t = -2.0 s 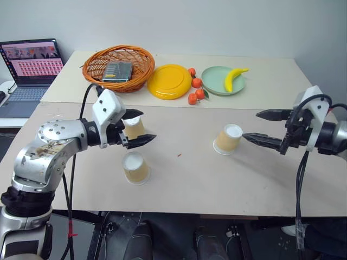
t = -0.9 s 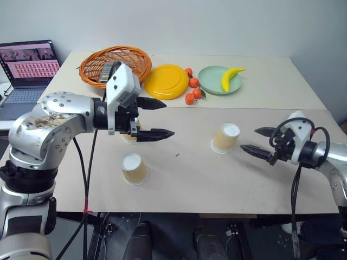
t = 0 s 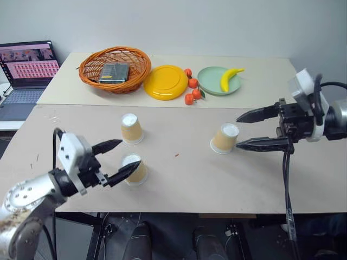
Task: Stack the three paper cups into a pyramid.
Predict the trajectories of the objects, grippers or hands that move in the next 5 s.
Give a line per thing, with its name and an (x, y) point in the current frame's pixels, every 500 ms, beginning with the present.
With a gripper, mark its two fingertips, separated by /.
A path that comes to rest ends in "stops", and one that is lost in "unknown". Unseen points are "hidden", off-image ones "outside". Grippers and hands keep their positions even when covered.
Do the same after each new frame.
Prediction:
tan paper cup: (136, 168) (136, 168) (146, 163) (161, 154) (200, 148) (200, 160) stops
left gripper: (123, 141)/(142, 161) (126, 151)/(145, 170) (141, 147)/(158, 165) (160, 137)/(173, 153) (205, 131)/(211, 152) (208, 145)/(213, 165) (211, 127)/(218, 151) (202, 72)/(218, 97) (130, 97)/(153, 111) (108, 112)/(132, 122) (120, 120)/(141, 129)
right gripper: (236, 121)/(236, 145) (236, 121)/(236, 146) (237, 122)/(238, 147) (242, 123)/(240, 148) (239, 130)/(232, 157) (247, 132)/(237, 158) (253, 140)/(245, 165) (257, 142)/(251, 164) (246, 132)/(244, 153) (245, 110)/(244, 132) (252, 66)/(246, 90)

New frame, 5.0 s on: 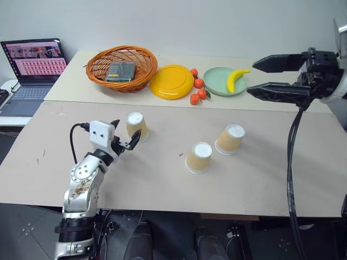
tan paper cup: (137, 127) (139, 128) (151, 125) (166, 146) (177, 160) (177, 163) (177, 164) stops
tan paper cup: (228, 139) (228, 139) (228, 139) (228, 139) (228, 139) (228, 139) (228, 139) (228, 139) (228, 139) (226, 138) (226, 131)
left gripper: (120, 120)/(141, 129) (131, 114)/(150, 121) (144, 110)/(162, 120) (164, 131)/(178, 145) (179, 144)/(189, 162) (180, 128)/(190, 149) (179, 98)/(192, 118) (179, 88)/(191, 110) (173, 90)/(182, 116) (165, 106)/(173, 132) (162, 116)/(170, 143)
right gripper: (252, 66)/(246, 90) (265, 70)/(257, 95) (269, 79)/(260, 102) (269, 80)/(259, 104) (272, 82)/(260, 107) (275, 82)/(263, 107) (273, 84)/(261, 108) (266, 97)/(254, 118) (259, 128)/(245, 142) (240, 125)/(229, 139) (232, 115)/(222, 129)

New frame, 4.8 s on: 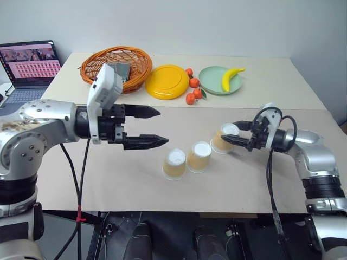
tan paper cup: (224, 139) (228, 120) (220, 114) (200, 126) (188, 139) (186, 145) (185, 146) (185, 146) (186, 146) stops
left gripper: (161, 114)/(169, 140) (163, 120)/(170, 146) (164, 125)/(170, 151) (163, 128)/(169, 153) (164, 126)/(170, 151) (163, 123)/(168, 149) (162, 124)/(168, 149) (162, 123)/(168, 149) (162, 122)/(168, 147) stops
right gripper: (231, 124)/(221, 136) (234, 102)/(224, 119) (225, 93)/(216, 113) (202, 103)/(195, 124) (188, 117)/(182, 138) (186, 123)/(180, 144) (186, 124)/(181, 147) (186, 124)/(182, 148) (187, 124)/(183, 149) (210, 114)/(205, 139) (234, 105)/(227, 129)

